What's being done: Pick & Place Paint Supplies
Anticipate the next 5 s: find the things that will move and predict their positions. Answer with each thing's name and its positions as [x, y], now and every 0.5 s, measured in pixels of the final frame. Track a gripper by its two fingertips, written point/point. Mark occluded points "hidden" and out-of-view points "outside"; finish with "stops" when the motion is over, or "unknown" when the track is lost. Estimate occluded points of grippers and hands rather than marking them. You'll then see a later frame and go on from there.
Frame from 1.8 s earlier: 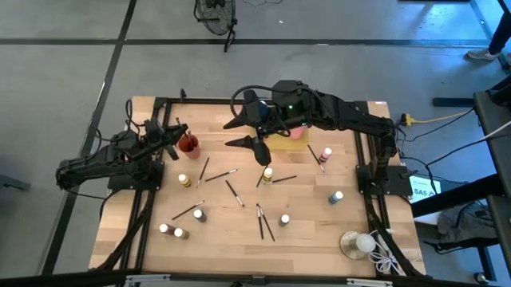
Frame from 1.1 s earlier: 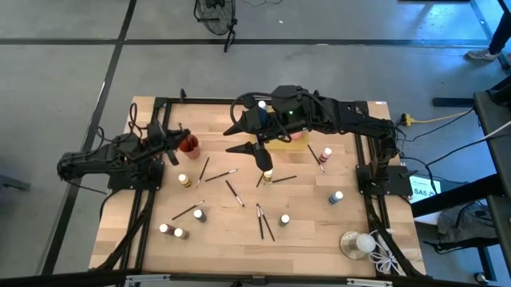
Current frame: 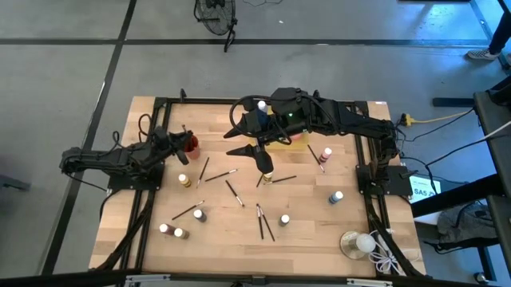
robot's left gripper: [192, 132]/[193, 132] [190, 132]/[191, 133] [189, 131]/[192, 133] [185, 122]/[191, 128] [182, 130]/[184, 141] [177, 167]/[175, 177] [180, 164]/[177, 177] [176, 165]/[175, 179] [179, 169]/[178, 182] [182, 170]/[181, 183] [183, 170]/[181, 184]
robot's right gripper: [226, 153]/[224, 137] [227, 153]/[224, 137] [228, 154]/[225, 138] [229, 155]/[226, 139] [230, 157]/[227, 142] [234, 179]/[230, 163] [234, 189]/[230, 173] [229, 192]/[227, 177] [230, 201]/[228, 185] [228, 203]/[225, 187] [226, 201]/[224, 185]

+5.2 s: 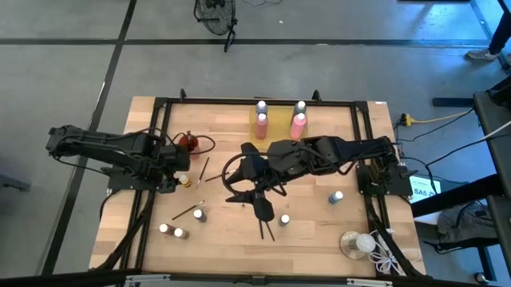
robot's left gripper: [183, 171]/[181, 184] [183, 171]/[182, 184] [183, 171]/[182, 184] [184, 171]/[182, 184] [184, 172]/[182, 184] [183, 174]/[182, 182] [183, 175]/[183, 181] [180, 173]/[179, 179] [184, 162]/[183, 168] [213, 140]/[212, 146] [238, 134]/[237, 141]
robot's right gripper: [226, 201]/[224, 184] [226, 201]/[224, 184] [226, 201]/[224, 185] [226, 201]/[224, 185] [226, 201]/[224, 185] [226, 201]/[224, 185] [226, 201]/[224, 184] [225, 199]/[224, 183] [231, 188]/[234, 170] [271, 159]/[285, 147] [281, 153]/[296, 141]

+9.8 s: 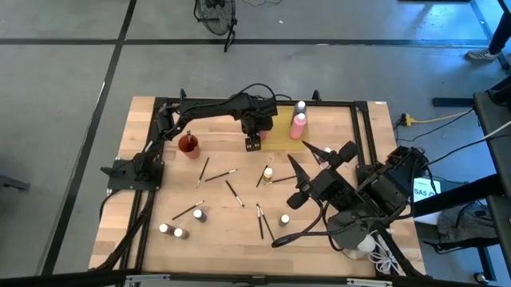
robot's left gripper: [254, 134]/[255, 143] [254, 130]/[255, 140] [236, 124]/[238, 135] [208, 109]/[210, 122] [185, 103]/[188, 116] [169, 103]/[173, 116] [159, 103]/[163, 116] stops
robot's right gripper: [289, 154]/[303, 141] [284, 158]/[297, 144] [279, 169]/[287, 153] [279, 192]/[282, 177] [261, 210]/[267, 198] [255, 203]/[265, 197] [250, 210]/[260, 203] stops

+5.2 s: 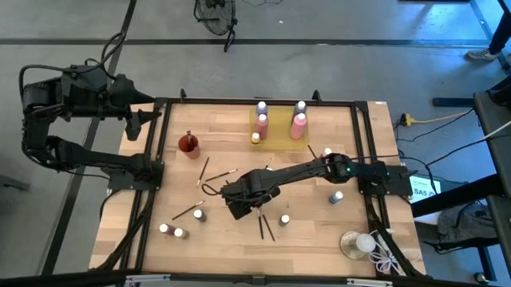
thin dark paintbrush: [266, 222] [266, 222] [266, 222] [267, 222] [267, 222] [271, 218] [274, 219] stops

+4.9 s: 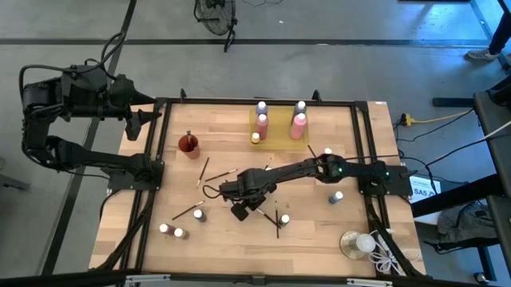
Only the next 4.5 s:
dark-handled paintbrush: [267, 218] [270, 214] [266, 209] [263, 204] [234, 182] [199, 161] [195, 144] [197, 135] stops
robot's left gripper: [158, 102]/[163, 115] [158, 102]/[163, 115] [158, 102]/[163, 115] [158, 103]/[162, 115] [155, 105]/[159, 117] [165, 119]/[163, 132] [182, 128]/[177, 143] [200, 125]/[195, 139] [204, 126]/[198, 140] [205, 129]/[202, 137]
robot's right gripper: [257, 207]/[257, 207] [259, 202]/[259, 202] [259, 199]/[259, 199] [250, 193]/[250, 193] [215, 171]/[215, 171] [184, 147]/[184, 147] [190, 130]/[190, 130] [190, 124]/[190, 124] stops

